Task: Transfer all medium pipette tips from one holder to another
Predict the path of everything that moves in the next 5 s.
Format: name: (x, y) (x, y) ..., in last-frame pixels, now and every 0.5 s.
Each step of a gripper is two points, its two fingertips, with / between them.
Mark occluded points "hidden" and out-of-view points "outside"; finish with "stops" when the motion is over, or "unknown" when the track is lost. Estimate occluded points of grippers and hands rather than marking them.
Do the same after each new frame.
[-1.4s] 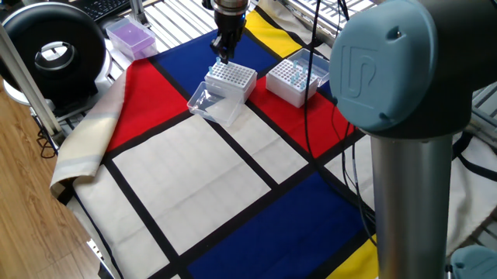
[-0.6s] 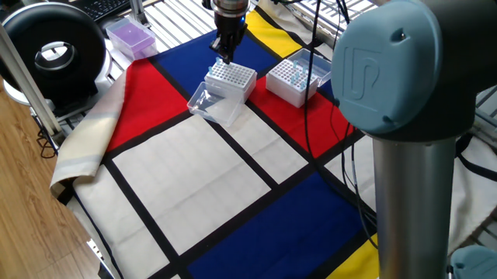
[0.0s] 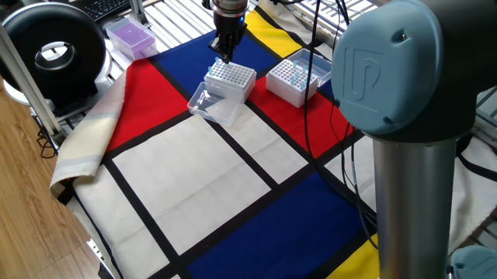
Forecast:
blue pipette tip: (227, 64) (231, 58) (235, 53) (244, 48) (249, 46) (274, 48) (285, 51) (288, 54) (289, 54) (286, 56) (285, 57)
gripper: (226, 60)/(226, 59) (227, 54)/(227, 54) (229, 47)/(230, 47) (239, 41)/(240, 40) (258, 37)/(259, 37) (273, 38)/(274, 38) (286, 42)/(286, 41) (290, 45)/(290, 45) (290, 47)/(291, 47) (287, 48)/(287, 48) (284, 52)/(289, 48)

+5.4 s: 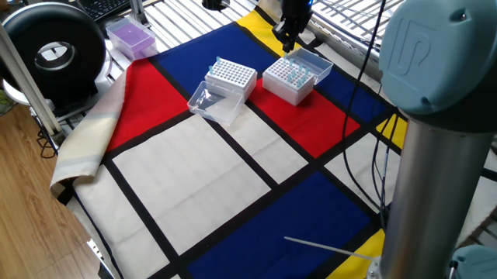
gripper: (286, 53)/(291, 49) (281, 53)/(286, 49) (257, 52)/(262, 49) (230, 53)/(238, 48) (215, 55)/(222, 49) (210, 56)/(217, 50) (210, 59)/(217, 53) (213, 62)/(219, 56) (216, 62)/(221, 58) stops

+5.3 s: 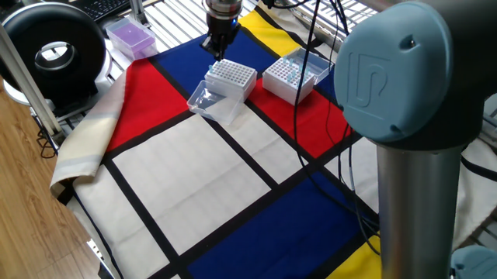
blue pipette tip: (218, 62) (219, 61) (221, 60) (225, 58) (250, 50) (260, 50) (266, 51) (274, 52) (280, 53) stops
gripper: (219, 60)/(219, 59) (220, 56)/(221, 56) (225, 49)/(226, 49) (231, 45)/(232, 44) (246, 42)/(247, 41) (262, 41)/(262, 40) (272, 43)/(273, 42) (278, 44)/(278, 44) (278, 44)/(278, 44) (273, 43)/(274, 43) (277, 45)/(277, 45)

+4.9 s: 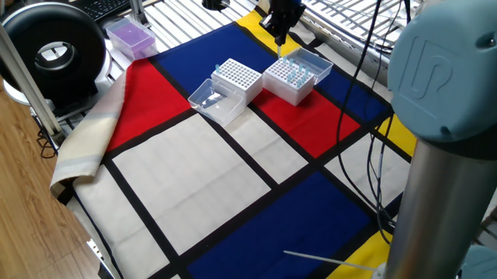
blue pipette tip: (285, 59) (285, 59) (285, 59) (285, 59) (285, 59) (285, 59) (285, 59) (285, 59) (292, 60) stops
blue pipette tip: (280, 53) (280, 53) (281, 58) (283, 60) (284, 60) (284, 60) (284, 60) (284, 60) (290, 63) stops
gripper: (275, 44)/(276, 44) (279, 47)/(280, 47) (281, 50)/(282, 50) (284, 52)/(284, 52) (286, 53)/(286, 53) (286, 54)/(286, 54) (287, 55)/(288, 55) (290, 59)/(295, 55) (293, 58)/(298, 54) (294, 57)/(298, 52) (282, 56)/(287, 52)

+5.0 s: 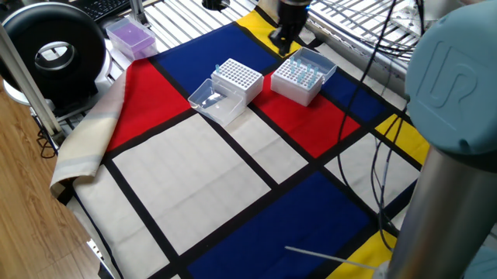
gripper: (282, 56)/(286, 52) (262, 59)/(268, 54) (252, 60)/(253, 59) (255, 62)/(256, 62) (252, 65)/(256, 61) (242, 65)/(249, 58) (227, 66)/(235, 59) (214, 67)/(222, 60) stops

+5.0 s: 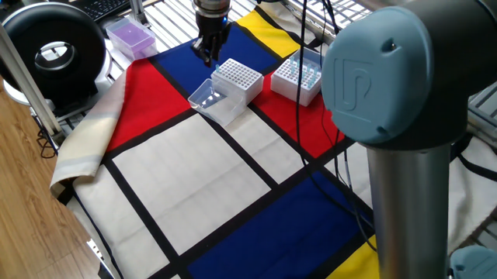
blue pipette tip: (217, 69) (217, 69) (217, 69) (217, 69) (215, 69) (214, 65) (218, 57) (230, 49) (245, 46) (263, 50) (273, 54)
gripper: (210, 67)/(218, 61) (213, 70)/(220, 64) (214, 72)/(221, 66) (217, 72)/(221, 69) (217, 70)/(217, 70) (214, 66)/(215, 65) (216, 55)/(217, 55) (221, 45)/(222, 45) (236, 38)/(237, 37) (257, 39)/(258, 38) (273, 45)/(273, 45)

